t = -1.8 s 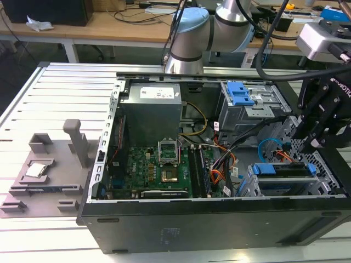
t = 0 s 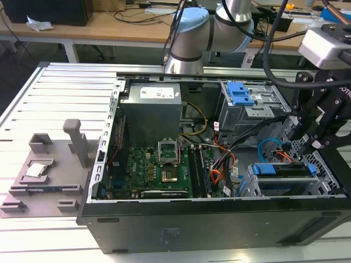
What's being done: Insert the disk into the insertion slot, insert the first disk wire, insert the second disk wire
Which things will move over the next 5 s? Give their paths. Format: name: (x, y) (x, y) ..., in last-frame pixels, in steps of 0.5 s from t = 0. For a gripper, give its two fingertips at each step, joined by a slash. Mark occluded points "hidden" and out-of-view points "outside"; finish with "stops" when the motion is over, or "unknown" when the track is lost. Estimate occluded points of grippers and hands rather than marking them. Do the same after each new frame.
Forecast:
gripper: (292, 138)/(302, 150) (285, 138)/(295, 150) (283, 136)/(293, 148) (280, 134)/(289, 146) (277, 136)/(286, 148) (275, 140)/(284, 152) (276, 142)/(282, 150) (278, 145)/(280, 147) stops

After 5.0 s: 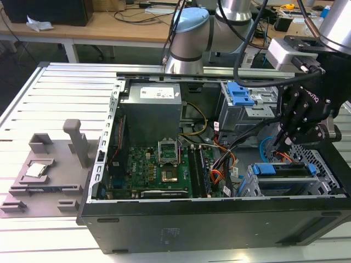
blue SATA data cable: (268, 145) (269, 145) (269, 146) (269, 148) (269, 149) (269, 150) stops
gripper: (277, 145)/(279, 147) (277, 145)/(278, 147) (278, 146)/(279, 149) (279, 150)/(280, 152) (278, 152)/(279, 155) (279, 154)/(280, 156) (280, 157)/(281, 160) (280, 159)/(282, 161) (281, 160)/(282, 162) (281, 163)/(283, 166) (281, 164)/(282, 166)

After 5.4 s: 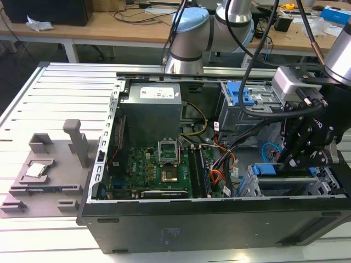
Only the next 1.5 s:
gripper: (280, 162)/(283, 168) (286, 151)/(289, 157) (291, 143)/(291, 143) (293, 139)/(293, 140)

